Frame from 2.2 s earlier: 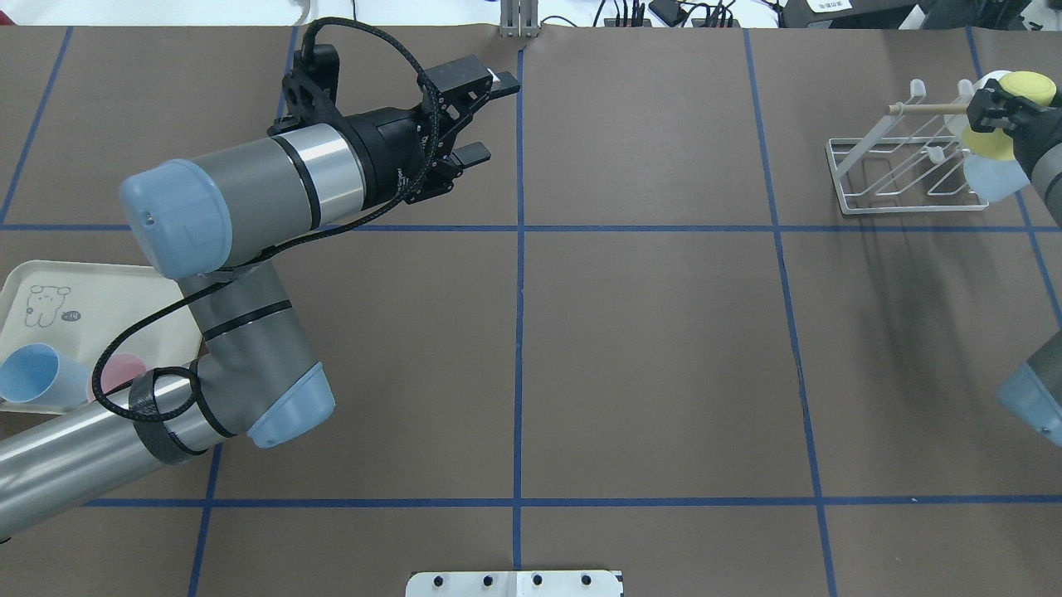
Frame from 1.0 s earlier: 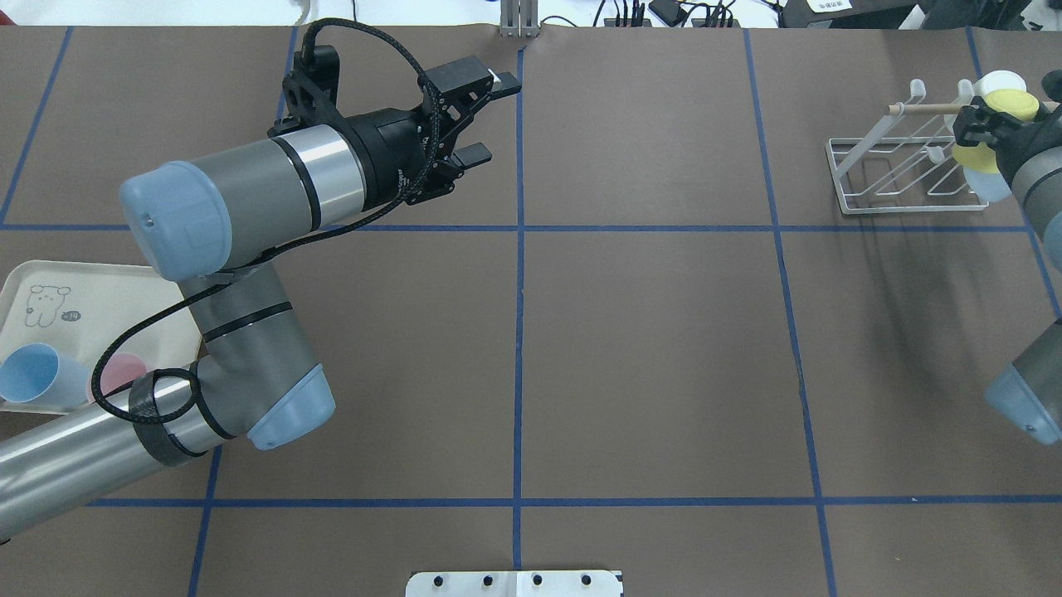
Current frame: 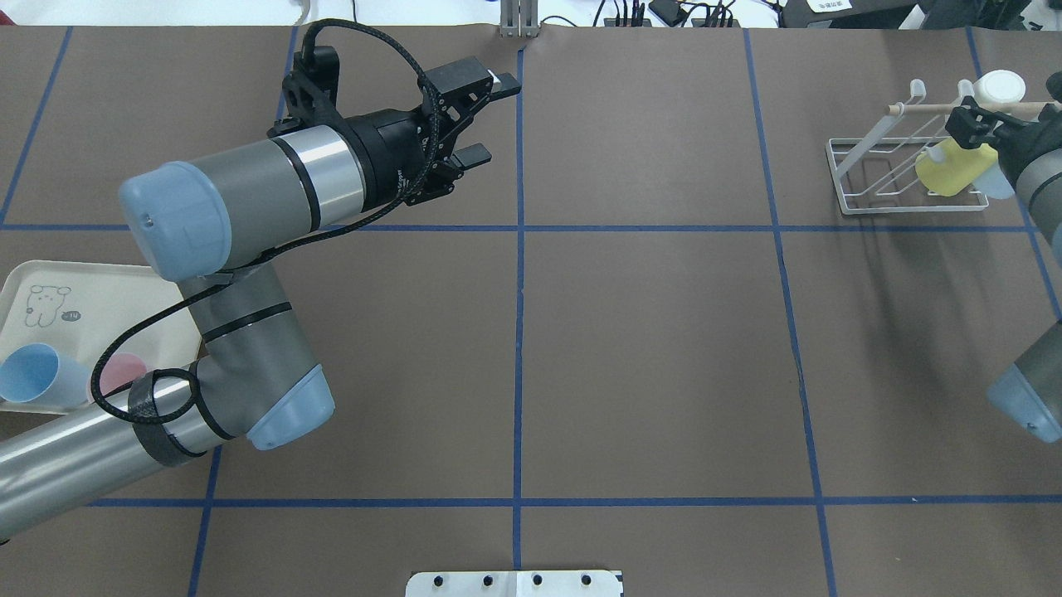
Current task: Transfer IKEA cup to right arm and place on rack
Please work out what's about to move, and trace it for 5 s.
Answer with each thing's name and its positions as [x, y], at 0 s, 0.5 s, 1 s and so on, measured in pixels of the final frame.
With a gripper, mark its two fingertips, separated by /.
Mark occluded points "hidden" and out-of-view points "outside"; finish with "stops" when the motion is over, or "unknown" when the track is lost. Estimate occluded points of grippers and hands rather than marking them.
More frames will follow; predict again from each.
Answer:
robot's left gripper: [488, 148]/[514, 85] [431, 153]/[463, 104] [251, 156]/[294, 128] [68, 184]/[119, 186] outside/[32, 279] outside outside outside outside outside outside
robot's right gripper: [967, 102]/[1041, 109] [968, 71]/[1042, 79] [938, 69]/[998, 89] [885, 72]/[925, 110] [820, 66]/[847, 120] [795, 72]/[819, 126] [787, 76]/[811, 130] stops

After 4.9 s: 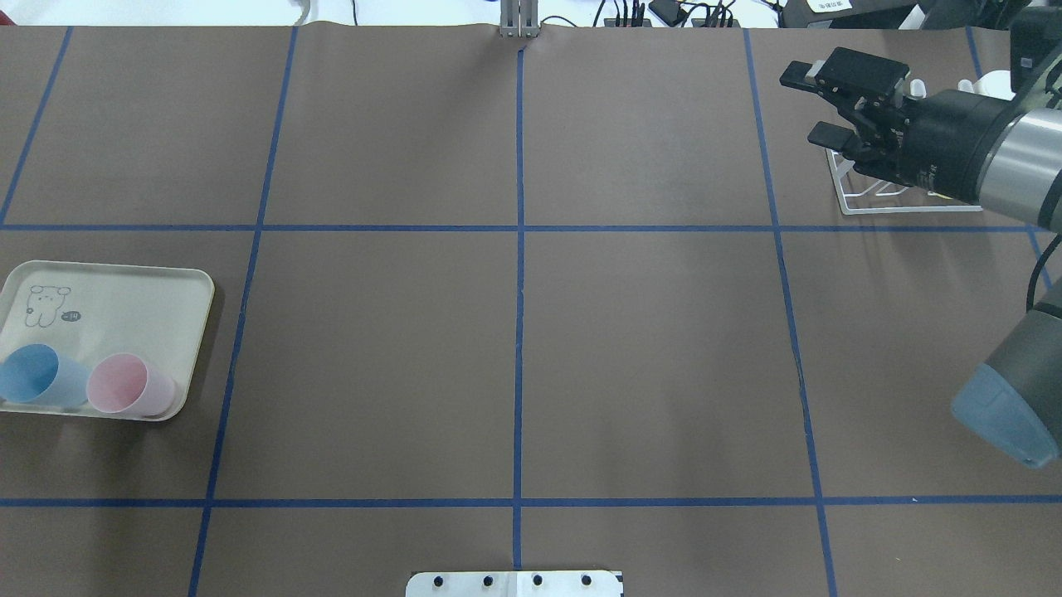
gray cup: hidden hidden hidden hidden hidden hidden hidden hidden [343, 55] [415, 55] [436, 39]
robot's left gripper: outside outside outside outside outside outside outside [61, 56]/[62, 55] [241, 72]/[242, 71] [400, 85]/[401, 83] [430, 84]/[430, 81]
robot's right gripper: [785, 76]/[810, 130] [786, 76]/[811, 129] [788, 77]/[813, 130] [789, 78]/[814, 131] [790, 77]/[814, 131] [790, 76]/[815, 130] [791, 75]/[816, 129] [789, 76]/[814, 130] [782, 79]/[807, 132] [740, 87]/[764, 144] [625, 86]/[646, 156]

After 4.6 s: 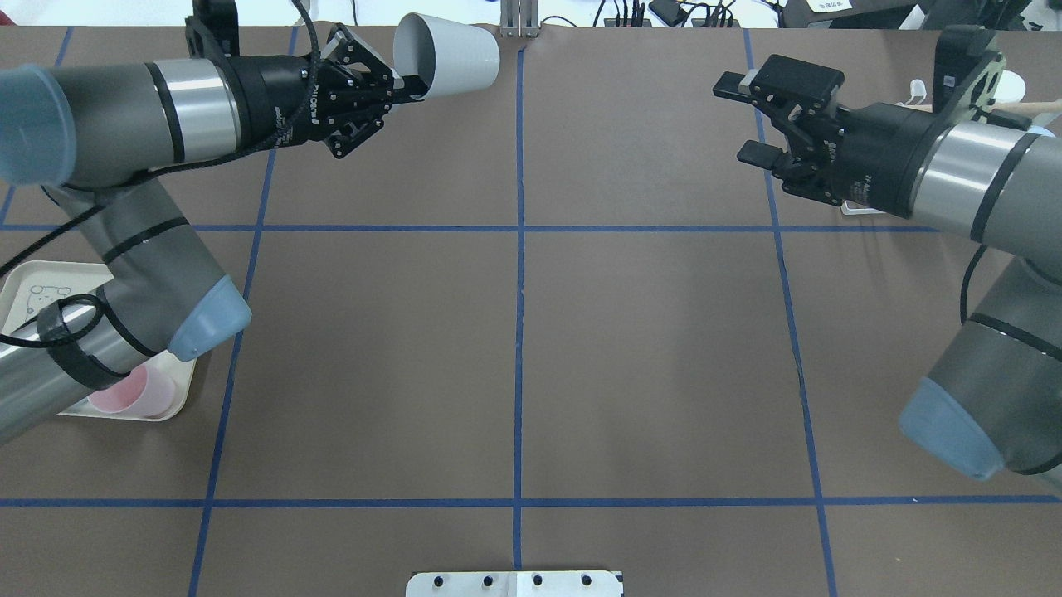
gray cup: [446, 55] [433, 34] [439, 23] [466, 26] [488, 34] [498, 50] [508, 65] [515, 78] [522, 89] [528, 96] [531, 100]
robot's left gripper: [421, 88]/[422, 86] [424, 78]/[424, 76] [427, 60]/[427, 58] [468, 69]/[467, 66] [481, 79]/[480, 77] [492, 97]/[491, 95] [502, 113]/[502, 111] [507, 118]/[506, 116] [516, 130]/[515, 128] [523, 139]/[522, 137] [527, 143]/[526, 141]
robot's right gripper: [716, 85]/[738, 146] [600, 90]/[623, 160] [538, 50]/[558, 132] stops

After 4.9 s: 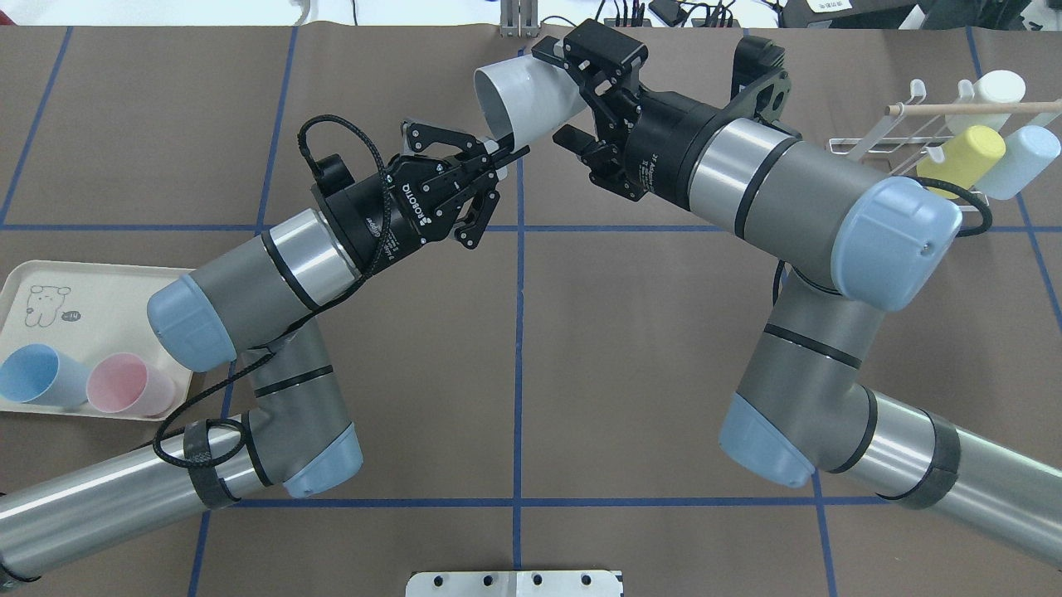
gray cup: [529, 98] [536, 108] [543, 119] [555, 105] [569, 83] [579, 66] hidden hidden hidden [928, 7] [944, 27]
robot's left gripper: [525, 141]/[525, 139] [533, 153]/[532, 151] [539, 163]/[538, 161] [546, 169]/[544, 164] [547, 191]/[529, 144] [541, 207]/[509, 125] [518, 166]/[490, 86] [481, 113]/[478, 40] [435, 86]/[462, 26] [418, 85]/[453, 30] [415, 88]/[451, 33]
robot's right gripper: [541, 50]/[559, 129] [541, 51]/[560, 129] [542, 51]/[560, 130] [539, 59]/[554, 120] [545, 50]/[557, 107] outside/[609, 45] outside outside outside outside outside

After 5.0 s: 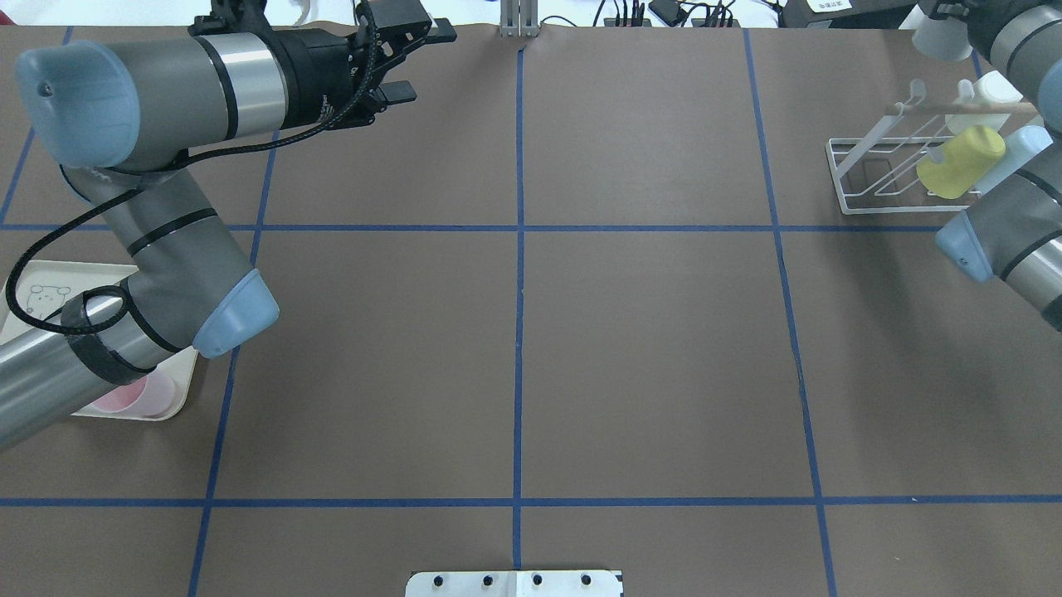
gray cup: [946, 30] [961, 46] [964, 54] [966, 61] [963, 69] [966, 78] [984, 72] [983, 75] [979, 80] [976, 81] [951, 99]
robot's right gripper: outside [947, 4]/[993, 8] [954, 16]/[1000, 20] [948, 27]/[993, 31] [940, 39]/[985, 42] [945, 49]/[990, 52] [961, 42]/[1007, 46] [971, 37]/[1017, 41] [959, 47]/[1004, 50] [955, 52]/[1000, 55] [963, 42]/[1028, 46]

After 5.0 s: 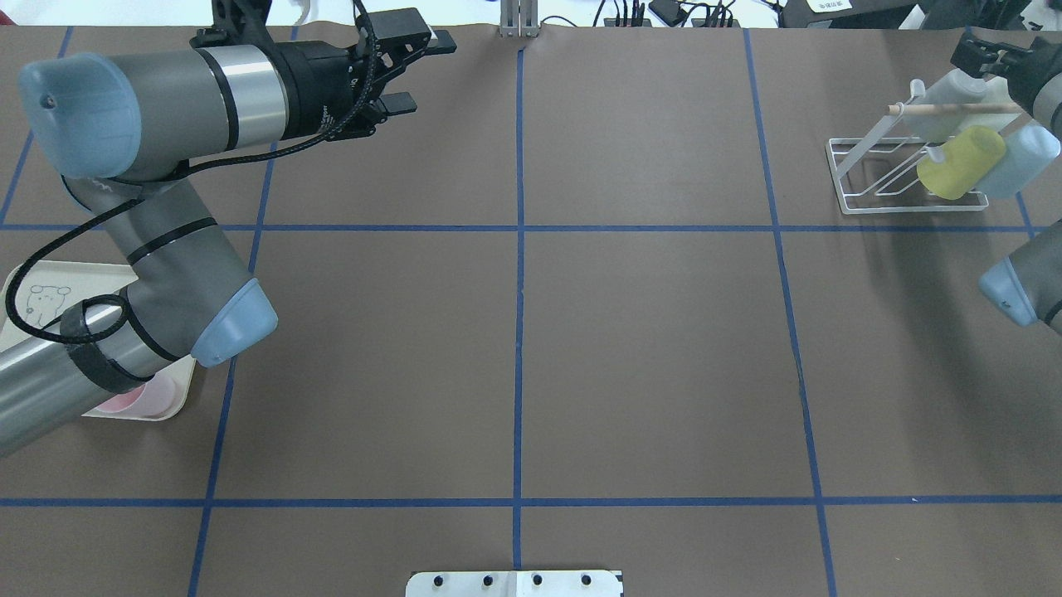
robot's left gripper: [415, 99]/[451, 44] [416, 98]/[452, 44] [349, 72]/[394, 29] [170, 110]/[218, 98] [14, 193]/[66, 203] outside/[16, 288] outside/[29, 327] outside/[43, 351] outside/[36, 366] outside/[43, 371] [25, 360]/[33, 363]
robot's right gripper: [965, 40]/[1030, 44] outside/[1048, 7] outside outside/[891, 10] [773, 15]/[805, 69] [755, 28]/[788, 80] [756, 26]/[788, 79] stops

